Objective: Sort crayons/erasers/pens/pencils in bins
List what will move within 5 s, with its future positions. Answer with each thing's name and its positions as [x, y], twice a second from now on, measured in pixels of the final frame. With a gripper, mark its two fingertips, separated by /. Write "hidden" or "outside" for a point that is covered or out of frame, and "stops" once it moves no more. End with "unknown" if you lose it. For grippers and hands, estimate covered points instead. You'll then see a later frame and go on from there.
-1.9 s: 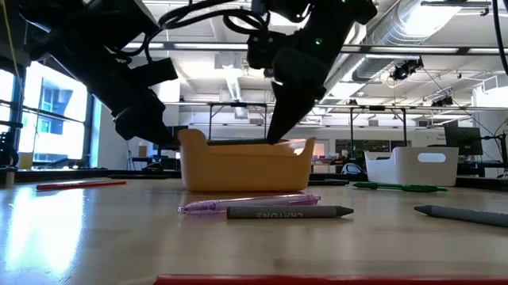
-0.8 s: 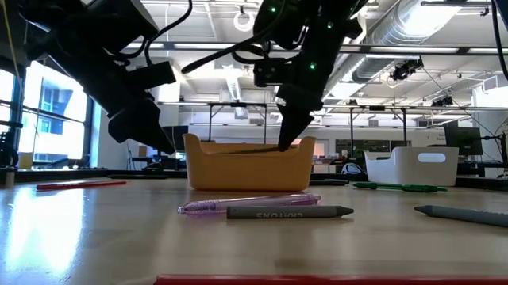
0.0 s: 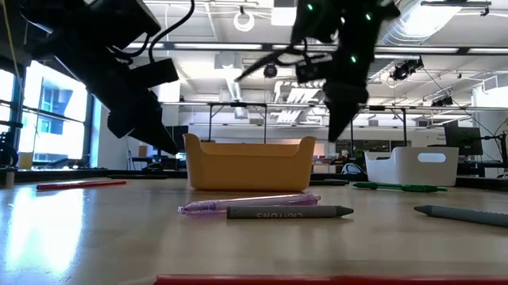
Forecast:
orange plastic bin: [249, 164] [250, 164] [245, 164] [242, 164] [239, 164] stops
robot's left gripper: [182, 151]/[182, 151] [188, 150]/[188, 150] [179, 153]/[179, 153] [171, 154]/[171, 154] [150, 150]/[150, 150] [171, 87]/[171, 87] [210, 60]/[210, 60] [215, 46]/[215, 46] [200, 70]/[200, 70] [196, 71]/[196, 71] [198, 76]/[198, 76]
robot's right gripper: [333, 144]/[333, 143] [314, 161]/[314, 161] [313, 160]/[313, 160] [311, 159]/[311, 159] [307, 157]/[307, 157] [352, 123]/[352, 123] [387, 160]/[388, 160] [355, 158]/[357, 158] [341, 149]/[341, 148] [330, 153]/[327, 153] [334, 163]/[330, 162]

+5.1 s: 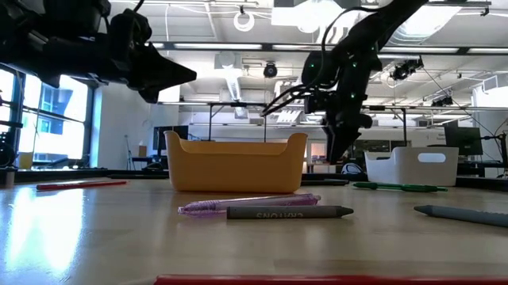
black pencil: [327, 181] [327, 181] [327, 181] [327, 181] [328, 181] [308, 148] hidden hidden hidden hidden hidden
robot's left gripper: [198, 76]/[198, 76] [198, 76]/[198, 76] [198, 79]/[198, 79] [197, 85]/[197, 85] [197, 85]/[197, 85] [197, 83]/[197, 83] [196, 91]/[196, 91] [194, 97]/[194, 97] [183, 121]/[183, 121] [177, 131]/[177, 131] [187, 150]/[188, 149]
robot's right gripper: [333, 163]/[330, 161] [331, 174]/[328, 172] [337, 172]/[340, 171] [335, 181]/[341, 181] [336, 186]/[337, 186] [321, 150]/[322, 150] [260, 137]/[261, 137] [254, 163]/[255, 163] [257, 151]/[261, 153] [273, 135]/[273, 135] [284, 113]/[284, 113]

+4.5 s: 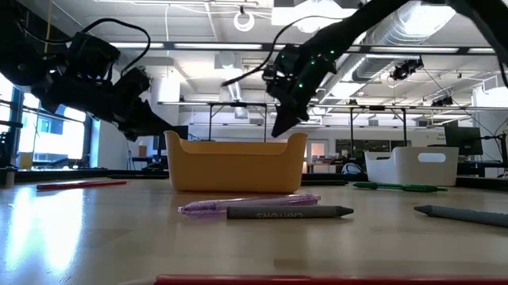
robot's left gripper: [177, 131]/[177, 131] [187, 150]/[188, 149] [193, 173]/[194, 173] [197, 181]/[197, 182] [194, 185]/[194, 185] [194, 168]/[194, 168] [187, 165]/[187, 165] [200, 164]/[201, 166] [194, 173]/[194, 175] [188, 180]/[188, 180] [174, 185]/[174, 185]
robot's right gripper: [273, 135]/[273, 135] [284, 113]/[284, 113] [284, 107]/[284, 107] stops

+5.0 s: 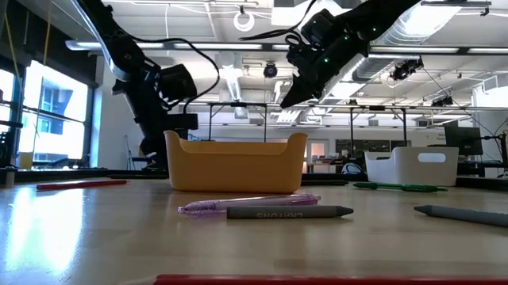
yellow pencil: hidden hidden [155, 182] [155, 182] [155, 182] [154, 165] [150, 179] stops
red pen: [82, 185] [80, 185] [79, 185] [79, 185] [79, 185] [73, 185] [73, 185] [73, 185] [72, 185] [69, 186] [67, 186]
robot's left gripper: [174, 185]/[174, 185] [129, 174]/[129, 174] [135, 171]/[135, 172] [137, 187]/[137, 188] [138, 181]/[138, 181] [137, 157]/[137, 157] [136, 153]/[136, 153] [155, 152]/[156, 152] [166, 171]/[166, 172] [160, 182]/[159, 182] [157, 178]/[157, 178]

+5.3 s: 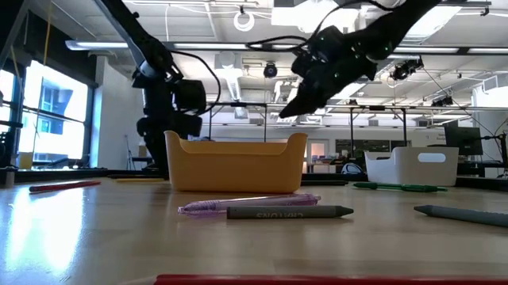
orange plastic bin: [236, 164] [236, 164] [236, 164] [236, 164] [236, 164] [236, 164] [236, 164] [236, 164] [238, 164] [246, 164] [246, 164]
yellow pencil: [149, 180] [162, 180] [174, 181] [184, 181] [184, 181] [184, 181] [176, 182] [133, 184] [106, 188] [89, 193] [139, 195]
robot's left gripper: [169, 175]/[169, 175] [181, 172]/[181, 172] [187, 171]/[187, 171] [206, 166]/[206, 166] [170, 156]/[170, 156] [164, 176]/[163, 177] [157, 185]/[157, 185] [106, 184]/[106, 184] [76, 190]/[76, 190] [21, 201]/[21, 201] [71, 214]/[71, 214]
robot's right gripper: [280, 117]/[280, 117] [278, 119]/[278, 119] [279, 120]/[279, 120] [279, 133]/[279, 133] [291, 148]/[291, 148] [287, 144]/[287, 144] [287, 144]/[287, 144] [289, 146]/[289, 146] [289, 146]/[289, 146] [289, 145]/[289, 145] [292, 117]/[292, 117]

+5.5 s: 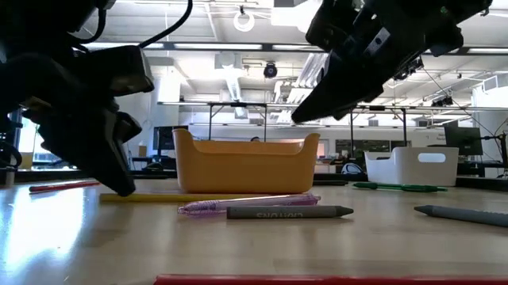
orange plastic bin: [246, 164] [246, 164] [236, 164] [230, 164] [227, 164] stops
yellow pencil: [189, 198] [210, 196] [208, 196] [212, 194] [209, 195] [196, 193] [192, 184] [197, 182] [198, 146] [201, 113] [218, 129]
robot's left gripper: [146, 198]/[146, 198] [128, 160]/[128, 160] [98, 146]/[98, 146] [124, 148]/[123, 148] [139, 172]/[130, 175] [137, 184]/[127, 190] [138, 201]/[128, 208] [139, 202]/[136, 204] [140, 151]/[127, 153] [133, 112]/[123, 110] [140, 102]/[139, 101]
robot's right gripper: [293, 121]/[293, 121] [293, 165]/[290, 168] [284, 194]/[283, 193] [286, 200]/[286, 200] [289, 202]/[289, 202] [287, 197]/[287, 197] [278, 187]/[278, 187] [277, 185]/[277, 185] [279, 182]/[279, 182] [284, 100]/[284, 100] [276, 130]/[276, 130]

